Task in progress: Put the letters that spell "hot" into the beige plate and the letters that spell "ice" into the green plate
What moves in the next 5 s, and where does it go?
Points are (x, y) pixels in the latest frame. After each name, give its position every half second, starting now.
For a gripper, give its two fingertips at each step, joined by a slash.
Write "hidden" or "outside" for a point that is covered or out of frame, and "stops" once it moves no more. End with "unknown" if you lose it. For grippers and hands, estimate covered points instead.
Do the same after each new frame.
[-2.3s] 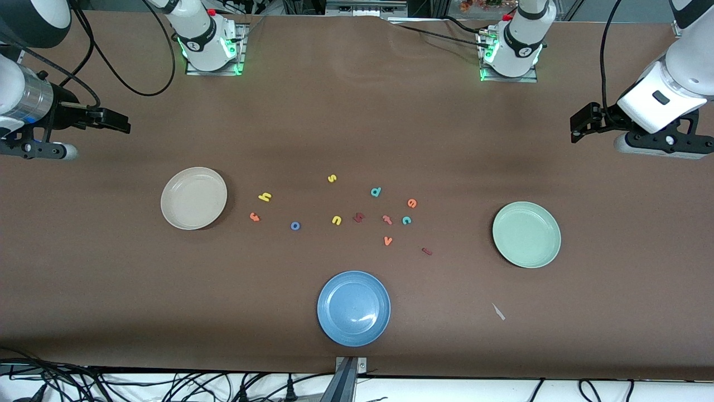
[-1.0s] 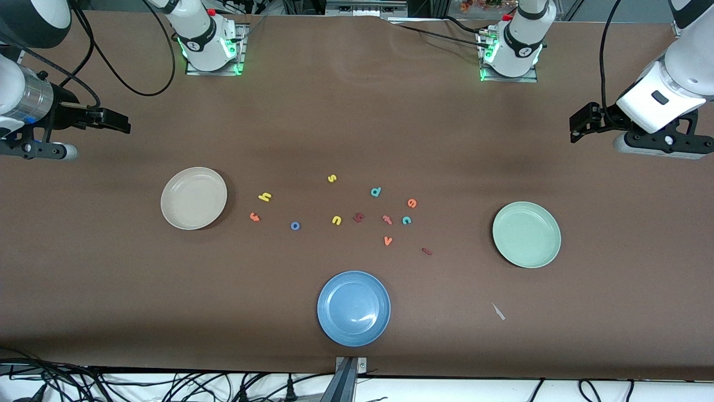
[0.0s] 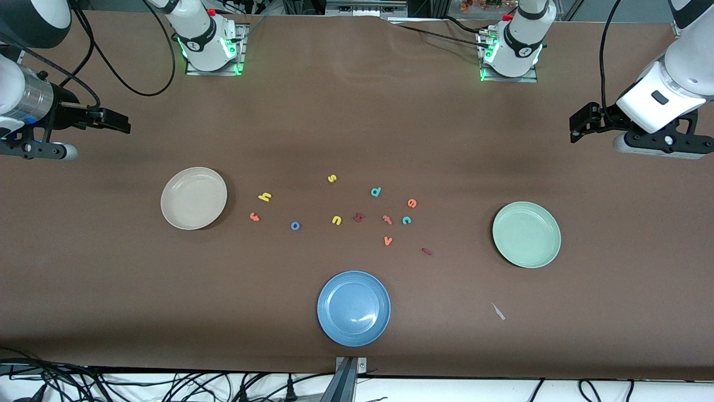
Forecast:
robot's left gripper: (573, 138)/(619, 143) (569, 137)/(615, 142) (533, 144)/(574, 153) (483, 183)/(519, 195) (423, 207)/(455, 219) (398, 213)/(426, 228) (393, 212)/(414, 225) (400, 215)/(417, 224) (403, 215)/(415, 222) (402, 217)/(413, 223) (412, 221)/(419, 225)
robot's right gripper: (88, 126)/(128, 130) (88, 126)/(128, 130) (88, 126)/(128, 130) (93, 128)/(133, 132) (138, 144)/(176, 151) (189, 175)/(222, 185) (216, 193)/(245, 203) (232, 203)/(260, 211) (241, 207)/(268, 215) (245, 202)/(270, 213) (249, 194)/(273, 206)

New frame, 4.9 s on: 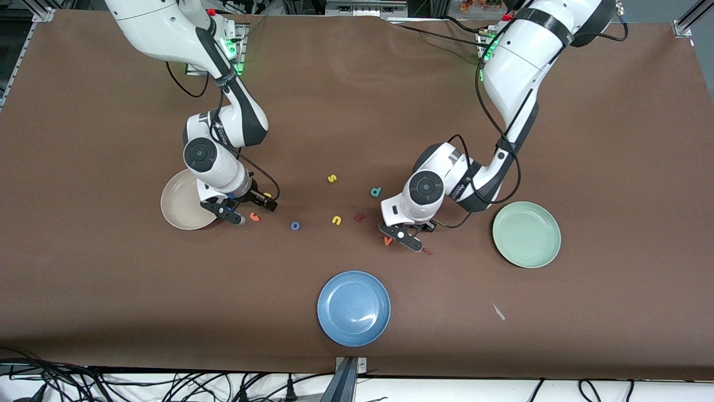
robot's left gripper: (407, 220)/(413, 224) (457, 219)/(464, 222) (504, 225)/(512, 228) (511, 233)/(520, 237) (484, 215)/(513, 228) (439, 200)/(467, 214) (406, 199)/(430, 212) (398, 194)/(416, 205) (404, 197)/(419, 205) (409, 200)/(416, 203) (450, 206)/(457, 210)
robot's right gripper: (247, 196)/(271, 208) (251, 192)/(275, 203) (252, 191)/(274, 203) (258, 193)/(273, 201) (263, 196)/(271, 200) (263, 196)/(272, 200) (259, 191)/(277, 199) (249, 191)/(273, 195) (246, 194)/(270, 197) (248, 198)/(272, 200) (251, 202)/(273, 204)

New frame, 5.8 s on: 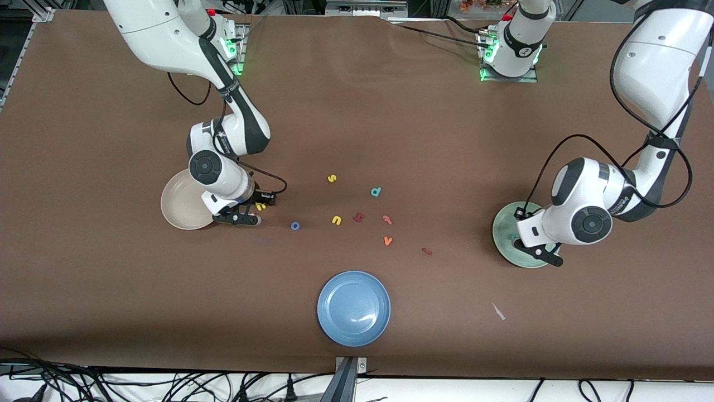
robot's left gripper: (524, 219)/(532, 223) (524, 214)/(535, 219) (504, 214)/(532, 230) (467, 217)/(499, 223) (431, 225)/(459, 213) (421, 253)/(444, 234) (421, 257)/(433, 244) (420, 253)/(428, 245) (427, 252)/(429, 251) (465, 242)/(468, 240) (513, 231)/(515, 231)
robot's right gripper: (253, 201)/(270, 203) (256, 202)/(267, 203) (257, 203)/(266, 204) (231, 197)/(240, 199) (224, 198)/(234, 200) (233, 200)/(255, 205) (249, 205)/(274, 213) (248, 202)/(272, 210) (252, 203)/(269, 209) (258, 207)/(264, 209) (255, 206)/(262, 209)

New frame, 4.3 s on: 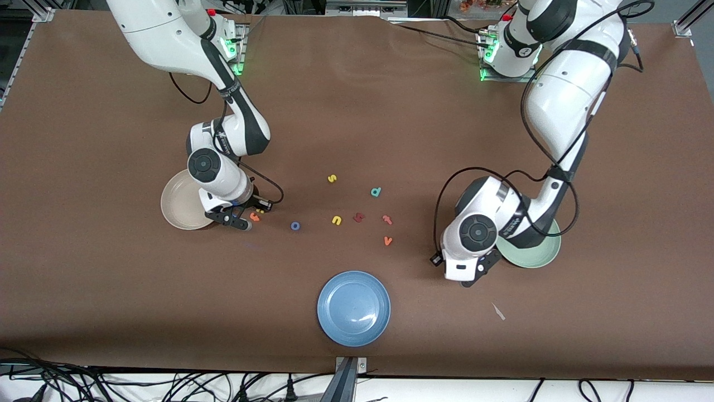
robot's left gripper: (444, 249)/(445, 248) (493, 237)/(495, 236) (520, 220)/(523, 219) (519, 214)/(521, 213) (517, 219)/(540, 214) (521, 204)/(559, 198) (557, 188)/(599, 187) (572, 167)/(615, 167) (576, 158)/(619, 159) (581, 154)/(624, 154) (579, 146)/(623, 146)
robot's right gripper: (255, 205)/(266, 209) (258, 207)/(265, 210) (228, 203)/(235, 205) (196, 196)/(204, 197) (191, 194)/(217, 197) (221, 198)/(251, 195) (233, 211)/(261, 205) (235, 213)/(262, 206) (240, 218)/(265, 211) (244, 219)/(263, 213) (248, 218)/(257, 216)

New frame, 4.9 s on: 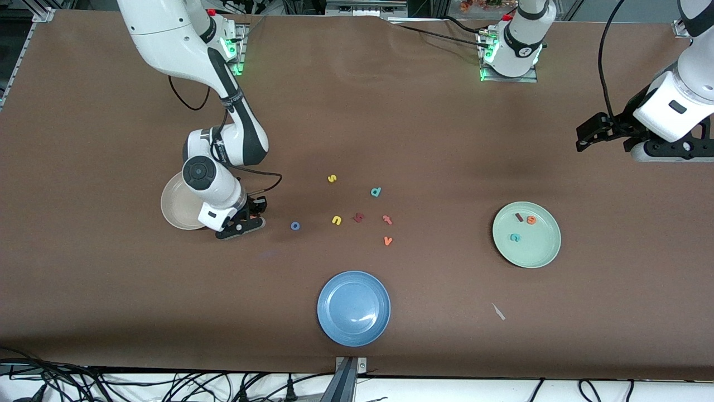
orange letter t: hidden hidden (231, 221) hidden hidden hidden hidden (204, 216) (204, 216) (204, 216) hidden
robot's right gripper: (247, 219)/(258, 215) (252, 217)/(258, 216) (232, 218)/(238, 216) (206, 209)/(212, 208) (205, 203)/(223, 202) (241, 205)/(270, 207) (275, 215)/(304, 218) (282, 221)/(310, 223) (288, 223)/(306, 224) (292, 224)/(300, 225) (290, 224)/(298, 224)

